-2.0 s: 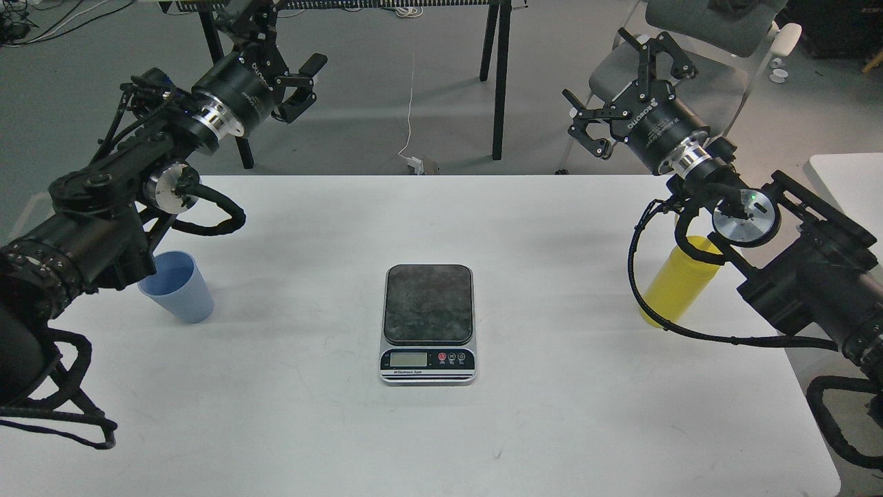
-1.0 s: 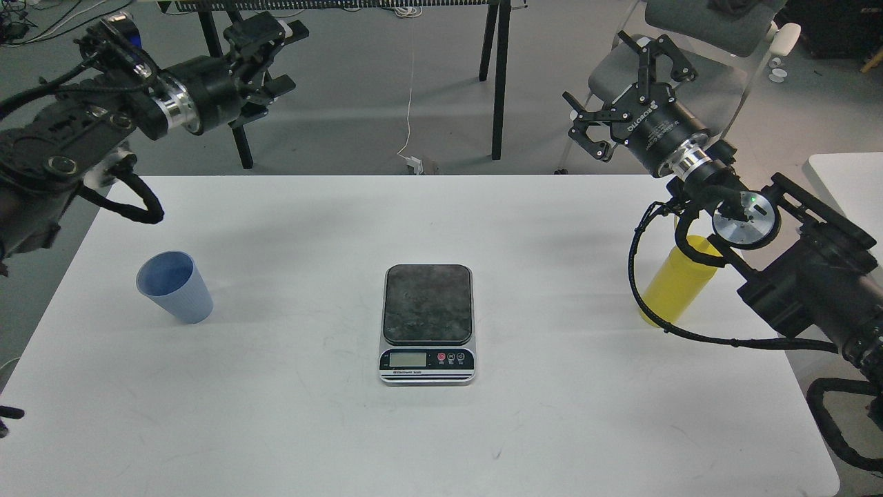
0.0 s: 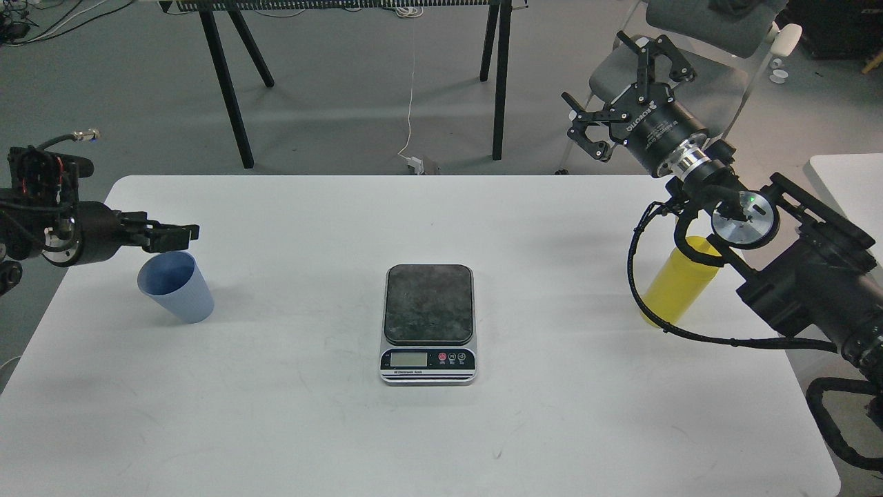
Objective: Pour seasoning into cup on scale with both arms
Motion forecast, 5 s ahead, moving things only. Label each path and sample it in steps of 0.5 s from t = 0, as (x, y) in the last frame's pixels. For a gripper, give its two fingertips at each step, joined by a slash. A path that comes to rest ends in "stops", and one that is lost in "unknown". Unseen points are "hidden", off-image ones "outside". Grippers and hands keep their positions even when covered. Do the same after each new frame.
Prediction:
blue plastic cup: (177, 286) (177, 287) (178, 287) (170, 282) (236, 266) (303, 249) (372, 256) (412, 272) (410, 283) (418, 294) (426, 290)
robot's left gripper: (199, 234)/(151, 220) (187, 263)/(139, 251) (179, 273)/(136, 263) (151, 276)/(148, 275) (150, 257)/(149, 256) (246, 212)/(244, 211) (372, 244)/(371, 241) (411, 258)/(410, 254) (408, 271)/(406, 267) (417, 288)/(409, 272) (459, 270)/(427, 237)

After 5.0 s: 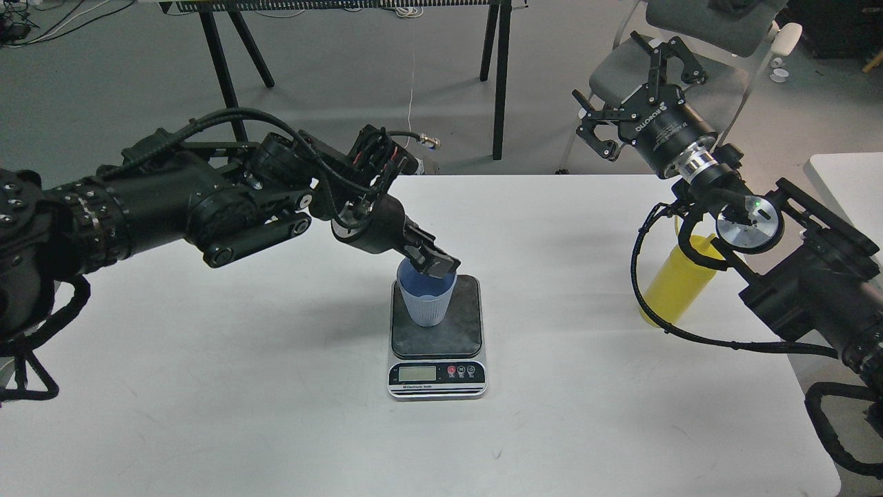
yellow squeeze bottle: (679, 280) (679, 280) (679, 280) (679, 280) (679, 280) (679, 280) (679, 279) (674, 278) (669, 276) (664, 275) (568, 132)
robot's left gripper: (461, 267)/(428, 234) outside (211, 20)/(241, 77) (213, 54)/(242, 107) (231, 66)/(259, 118) stops
robot's right gripper: (635, 35)/(580, 87) (636, 38)/(582, 90) outside/(690, 23) outside outside/(817, 307) (759, 286)/(700, 310) (717, 267)/(662, 292) (702, 263)/(656, 283) (685, 264)/(658, 277) (678, 261)/(659, 271) (556, 108)/(554, 127)

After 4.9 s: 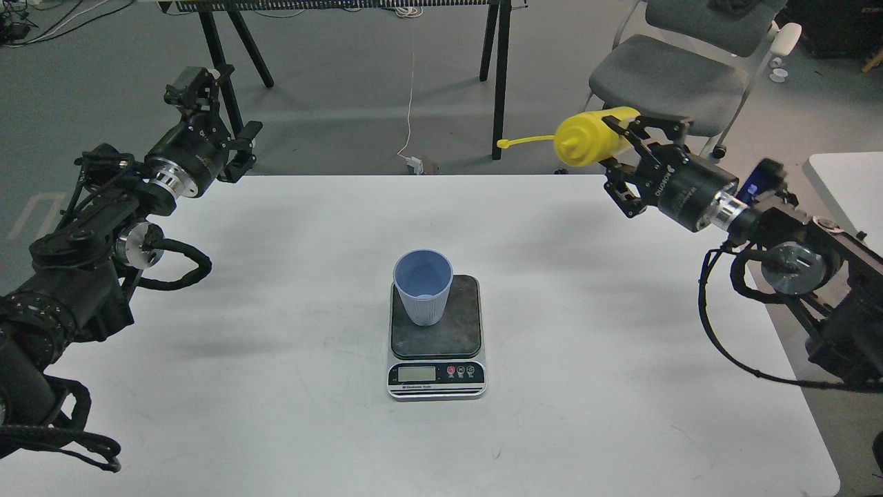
yellow squeeze bottle: (597, 137) (435, 113) (384, 115) (379, 134) (375, 148) (455, 63) (655, 66) (708, 183) (714, 265) (680, 261) (627, 259)
robot's right gripper: (602, 122)/(594, 142) (425, 123)/(438, 127) (381, 136)/(395, 127) (373, 159)/(388, 148) (375, 170)/(389, 159) (445, 67)/(455, 79) (685, 59)/(663, 74) (734, 190)/(712, 196) (741, 265)/(719, 270) (694, 257)/(673, 262) (644, 253)/(623, 258)

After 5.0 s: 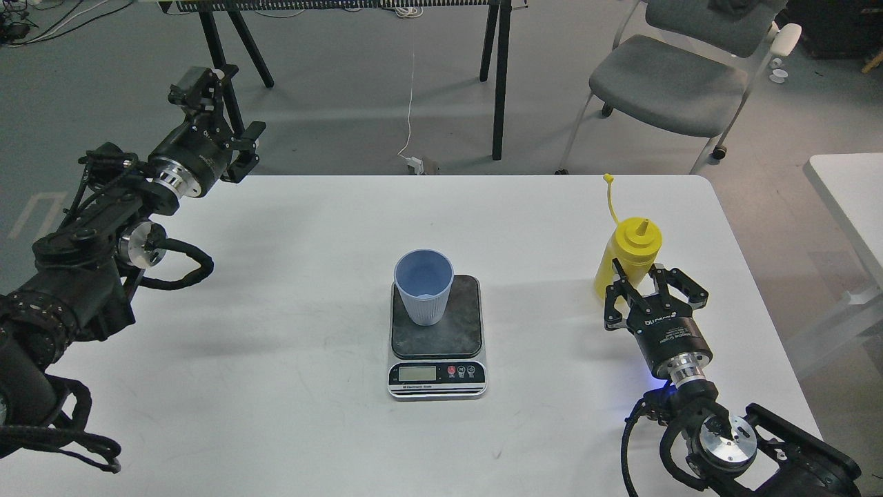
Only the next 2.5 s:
robot's right gripper: (644, 253)/(623, 259) (666, 259)/(612, 271) (668, 263)/(609, 277) (704, 293)/(643, 310) outside/(875, 151) outside/(656, 48)

